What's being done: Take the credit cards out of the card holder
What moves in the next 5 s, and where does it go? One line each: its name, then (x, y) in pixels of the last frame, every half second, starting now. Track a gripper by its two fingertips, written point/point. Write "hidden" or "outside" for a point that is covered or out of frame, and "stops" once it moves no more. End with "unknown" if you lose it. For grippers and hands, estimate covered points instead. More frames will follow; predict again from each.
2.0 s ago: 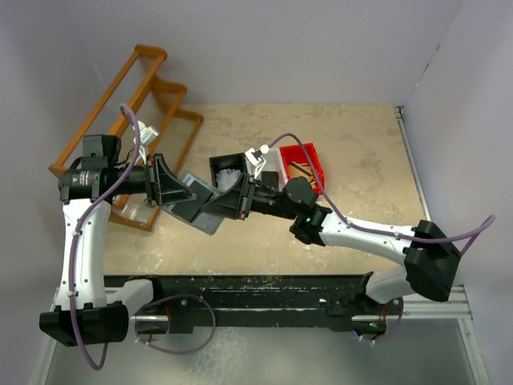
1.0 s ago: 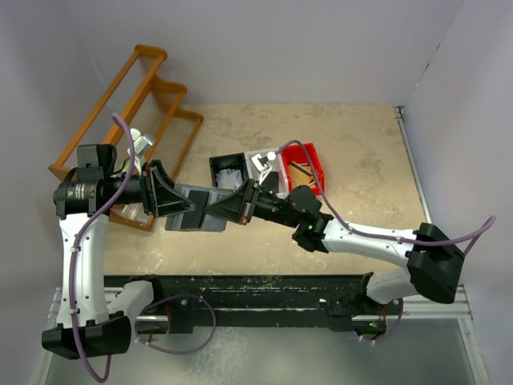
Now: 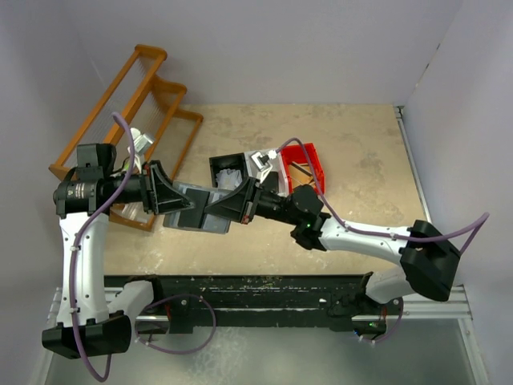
grey card holder: (198, 208) (200, 210) (201, 210) (200, 207) (198, 204) (197, 199) (199, 201) (202, 201) (202, 198) stops
black card: (194, 208) (199, 212) (202, 212) (214, 207) (247, 195) (269, 180) stops
silver card: (218, 211) (222, 213) (223, 214) (221, 211) (217, 208) (215, 202) (218, 205) stops
robot's left gripper: (197, 201)/(196, 203) (197, 203)/(197, 205) (197, 203)/(197, 204) (197, 201)/(197, 202) (196, 197)/(196, 198) (192, 191)/(193, 192) (194, 193)/(194, 194) (194, 195)/(194, 196) (194, 189)/(194, 191) (194, 185)/(193, 186) (194, 184)/(193, 186)
robot's right gripper: (205, 208)/(205, 208) (211, 211)/(211, 211) (211, 211)/(211, 209) (215, 210)/(215, 210) (260, 189)/(260, 189) (273, 178)/(273, 178) (269, 174)/(269, 174) (268, 175)/(277, 174) (254, 159)/(270, 156) (227, 216)/(229, 204) (231, 220)/(227, 208)

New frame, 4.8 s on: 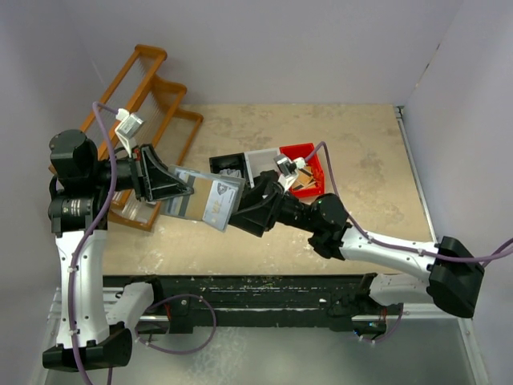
grey card holder: (203, 197) (202, 195) (202, 194) (202, 193) (201, 204) (197, 223) (190, 231) (184, 230) (193, 214) (198, 201) (205, 208)
silver card: (221, 204) (221, 200) (221, 199) (222, 198) (217, 205) (208, 218) (200, 222) (195, 220) (202, 202) (205, 186) (203, 194)
robot's left gripper: (194, 186)/(193, 187) (193, 184)/(193, 185) (192, 186)/(192, 187) (192, 184)/(192, 186) (194, 181)/(195, 190) (185, 185)/(193, 215) (186, 198)/(192, 228) (196, 214)/(196, 218) (201, 193)/(201, 195) (198, 172)/(199, 174) (197, 172)/(201, 186)
robot's right gripper: (225, 217)/(222, 205) (242, 222)/(237, 209) (221, 218)/(219, 207) (222, 216)/(221, 207) (219, 217)/(219, 217) (212, 230)/(212, 229) (211, 238)/(211, 236) (206, 234)/(206, 232) (216, 220)/(221, 203) (213, 201)/(213, 192) (205, 190)/(206, 190)

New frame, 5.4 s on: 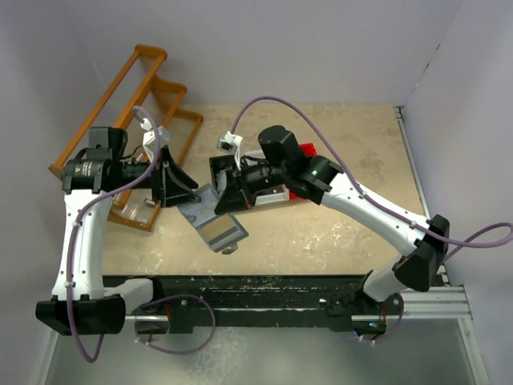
grey card holder: (212, 218) (218, 216) (223, 204) (227, 188) (221, 187) (220, 198) (222, 204) (220, 199) (218, 188) stops
silver card: (201, 207) (206, 204) (213, 191) (212, 178) (204, 182) (203, 196) (204, 203) (204, 200) (205, 189) stops
robot's left gripper: (199, 185)/(201, 197) (203, 201)/(206, 215) (208, 206)/(208, 208) (212, 182)/(213, 184) (213, 186)/(212, 196) (212, 199)/(210, 202) (211, 205)/(208, 211) (210, 203)/(210, 205) (211, 186)/(212, 187) stops
robot's right gripper: (216, 209)/(216, 208) (216, 208)/(217, 207) (212, 207)/(216, 197) (229, 190)/(230, 186) (222, 184)/(223, 183) (225, 199)/(225, 198) (224, 202)/(224, 200) (228, 200)/(231, 189) (262, 165)/(272, 155) (224, 193)/(230, 187) (219, 189)/(222, 184)

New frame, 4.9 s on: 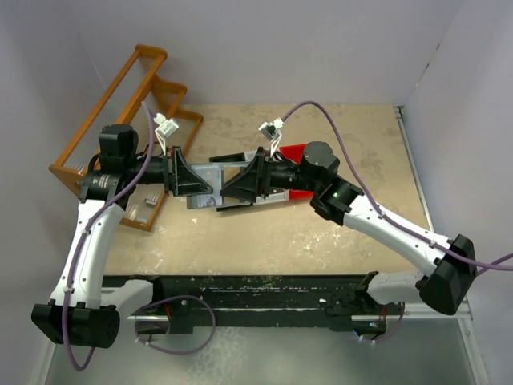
silver card: (205, 187) (204, 188) (203, 190) (204, 193) (206, 195) (205, 192) (207, 189) (212, 194) (214, 195) (225, 196) (243, 197)
robot's right gripper: (221, 190)/(225, 184) (217, 187)/(218, 186) (216, 189)/(216, 189) (219, 193)/(219, 193) (223, 199)/(223, 199) (219, 197)/(219, 195) (217, 195)/(217, 195) (223, 201)/(223, 201) (222, 200)/(221, 198) (226, 202)/(226, 202) (251, 199)/(251, 199)

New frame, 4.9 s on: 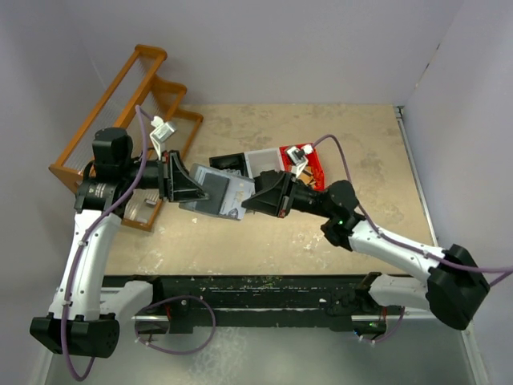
grey card holder: (213, 191) (200, 168) (201, 176) (210, 190) (213, 198) (215, 197) (215, 201) stops
silver card: (237, 198) (252, 189) (240, 175) hidden hidden (229, 180) stops
robot's left gripper: (211, 192)/(211, 194) (193, 170)/(196, 172) (195, 184)/(197, 188) (202, 195)/(202, 198) (203, 199)/(203, 202) stops
robot's right gripper: (242, 202)/(242, 202) (259, 198)/(259, 198) (236, 175)/(236, 175) (226, 184)/(227, 184) (220, 178)/(235, 175) (244, 175)/(254, 162) (247, 199)/(245, 186) (238, 215)/(237, 204) (243, 220)/(242, 211) (244, 214)/(245, 210) (248, 218)/(248, 214)

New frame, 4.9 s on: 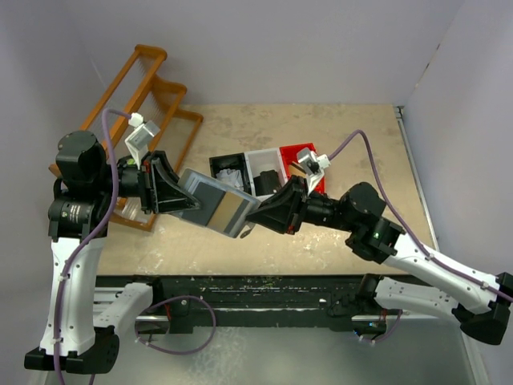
grey card holder: (216, 203) (214, 203) (213, 203) (213, 204) (209, 200) (201, 201) (195, 201) (195, 204) (204, 211) (213, 212) (218, 209)
robot's left gripper: (203, 199)/(202, 202) (203, 199)/(202, 202) (203, 198)/(202, 201) (203, 198)/(203, 201) (204, 193)/(205, 198) (200, 190)/(206, 211) (191, 187)/(202, 207) (191, 193)/(199, 206) (191, 193)/(198, 205) (205, 197)/(206, 210) (205, 202)/(204, 208)
robot's right gripper: (246, 216)/(246, 212) (246, 217)/(246, 215) (239, 215)/(241, 205) (229, 218)/(231, 203) (215, 206)/(216, 205) (206, 198)/(207, 197) (203, 199)/(204, 198) (199, 201)/(201, 200) (210, 217)/(211, 216) (217, 219)/(218, 218) (225, 213)/(225, 212)

